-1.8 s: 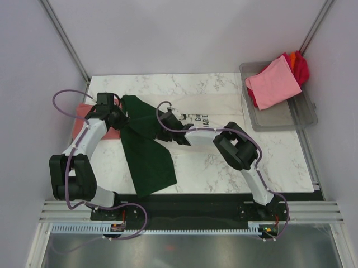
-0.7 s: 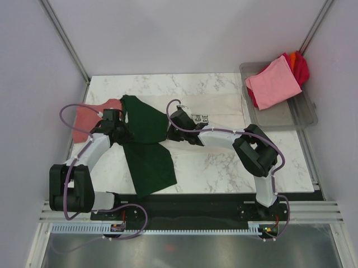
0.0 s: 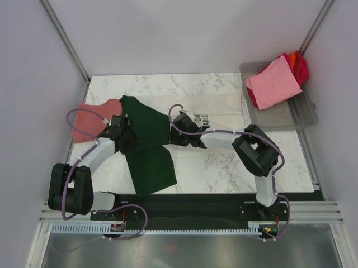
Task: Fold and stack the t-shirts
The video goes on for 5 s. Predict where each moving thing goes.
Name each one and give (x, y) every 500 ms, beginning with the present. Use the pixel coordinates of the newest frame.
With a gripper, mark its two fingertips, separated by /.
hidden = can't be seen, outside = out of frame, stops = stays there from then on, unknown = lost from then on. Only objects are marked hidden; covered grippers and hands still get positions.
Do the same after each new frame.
cream and dark green t-shirt: (173, 134) (173, 134) (173, 134) (173, 134) (173, 134) (173, 134) (174, 134) (176, 130) (179, 124) (180, 120) (181, 118)
robot's left gripper: (131, 149)/(140, 142) (128, 150)/(142, 140) (126, 162)/(139, 151) (129, 169)/(141, 158) (138, 183)/(151, 172) (139, 191)/(151, 182) (144, 187)/(144, 187) (148, 175)/(148, 175) (141, 142)/(141, 142) (138, 115)/(138, 115) (140, 101)/(140, 101)
robot's right gripper: (168, 141)/(174, 142) (193, 138)/(201, 138) (230, 146)/(238, 147) (245, 149)/(250, 151) (244, 147)/(247, 148) (245, 148)/(245, 148) (245, 147)/(245, 147) (245, 147)/(245, 147) (244, 130)/(244, 130) (241, 118)/(241, 118) (242, 116)/(242, 116)

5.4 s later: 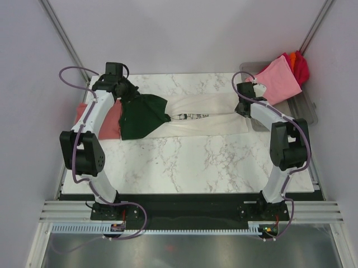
cream and dark green t-shirt: (181, 116) (182, 113) (182, 113) (182, 113) (182, 113) (182, 113) (182, 113) (185, 115) (189, 119) (189, 119) (192, 117)
robot's left gripper: (140, 95)/(140, 95) (144, 91)/(144, 91) (142, 93)/(149, 81) (138, 96)/(147, 85) (137, 127)/(146, 117) (133, 135)/(142, 125) (133, 134)/(142, 124) (135, 141)/(143, 132) (139, 145)/(147, 138) (143, 138)/(148, 132) (148, 122)/(148, 122)
robot's right gripper: (243, 113)/(243, 113) (242, 110)/(242, 110) (237, 107)/(246, 112) (232, 113)/(239, 118) (231, 125)/(238, 129) (236, 127)/(242, 133) (239, 126)/(241, 128) (244, 130)/(244, 130) (249, 145)/(249, 145) (248, 147)/(248, 147) (245, 150)/(245, 150)

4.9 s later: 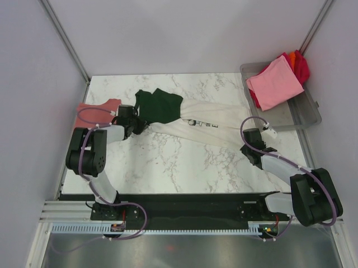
cream and dark green t-shirt: (192, 118) (193, 118) (188, 134) (185, 142) (184, 140) (184, 140) (185, 138) (192, 133) stops
robot's left gripper: (148, 125)/(148, 125) (150, 108)/(150, 108) (154, 107)/(154, 107) (155, 104)/(155, 104) (156, 101)/(157, 101) (151, 104)/(158, 98) (145, 99)/(155, 89) (144, 108)/(155, 98) (143, 126)/(155, 118) (157, 165)/(169, 162) (160, 180)/(173, 178)
robot's right gripper: (247, 149)/(247, 149) (224, 162)/(224, 162) (176, 188)/(183, 188) (189, 138)/(200, 140) (199, 121)/(211, 125) (191, 106)/(200, 109) (198, 105)/(198, 105) (213, 103)/(214, 103) (219, 117)/(229, 123) (219, 160)/(227, 163) (223, 179)/(232, 182)

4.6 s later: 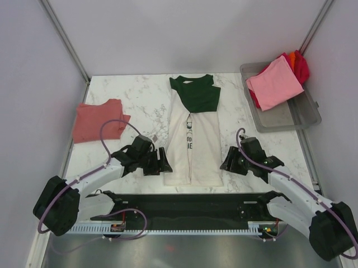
cream and dark green t-shirt: (194, 132) (194, 132) (194, 132) (194, 132) (194, 130) (195, 122) (195, 115) (195, 110) stops
robot's left gripper: (160, 173)/(172, 170) (161, 181)/(172, 179) (163, 182)/(172, 179) (168, 181)/(168, 181) (169, 180)/(169, 180) (175, 156)/(175, 156) (171, 129)/(171, 129) (172, 109)/(172, 109) (163, 114)/(174, 104) (163, 135)/(175, 128) (163, 145)/(175, 138)
robot's right gripper: (221, 168)/(229, 170) (222, 180)/(230, 183) (217, 181)/(223, 183) (219, 184)/(219, 184) (220, 184)/(220, 184) (221, 155)/(221, 155) (225, 130)/(225, 130) (218, 112)/(218, 112) (215, 113)/(228, 118) (217, 134)/(227, 137) (218, 143)/(226, 146)

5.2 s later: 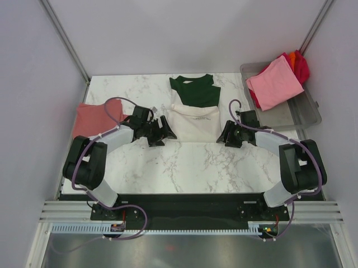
cream and dark green t-shirt: (195, 109) (195, 109) (195, 109) (195, 109) (195, 109) (194, 107) (193, 114) (193, 136) (192, 135) (191, 128) (191, 122)
robot's left gripper: (165, 144)/(176, 138) (167, 146)/(177, 140) (171, 146)/(180, 141) (171, 145)/(181, 140) (172, 143)/(179, 139) (176, 139)/(176, 139) (171, 128)/(171, 128) (169, 169)/(169, 169) (170, 151)/(170, 151) (169, 116)/(169, 116) (164, 110)/(174, 100)
robot's right gripper: (217, 142)/(225, 145) (216, 141)/(218, 141) (217, 141)/(217, 141) (217, 141)/(217, 141) (218, 141)/(218, 141) (219, 141)/(219, 141) (222, 126)/(222, 126) (226, 162)/(226, 162) (227, 143)/(227, 143) (220, 113)/(220, 113) (211, 103)/(223, 109)

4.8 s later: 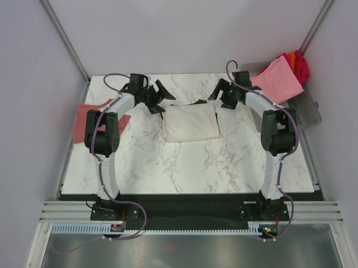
folded salmon-red t-shirt: (99, 121) (99, 121) (99, 121) (99, 121) (99, 121) (110, 124) (134, 126) stops
robot's left gripper: (166, 110)/(175, 99) (158, 112)/(171, 103) (137, 126)/(153, 120) (117, 121)/(130, 120) (115, 124)/(124, 124) (130, 128)/(130, 128) (147, 125)/(160, 124) (156, 116)/(173, 112) (161, 118)/(176, 114) (163, 120)/(176, 116) (169, 115)/(171, 114)
robot's right gripper: (210, 99)/(221, 106) (213, 109)/(224, 114) (212, 117)/(224, 120) (212, 115)/(223, 118) (212, 115)/(223, 118) (215, 115)/(226, 119) (217, 117)/(228, 121) (212, 113)/(223, 118) (209, 110)/(219, 115) (206, 109)/(214, 112) (206, 109)/(207, 109)

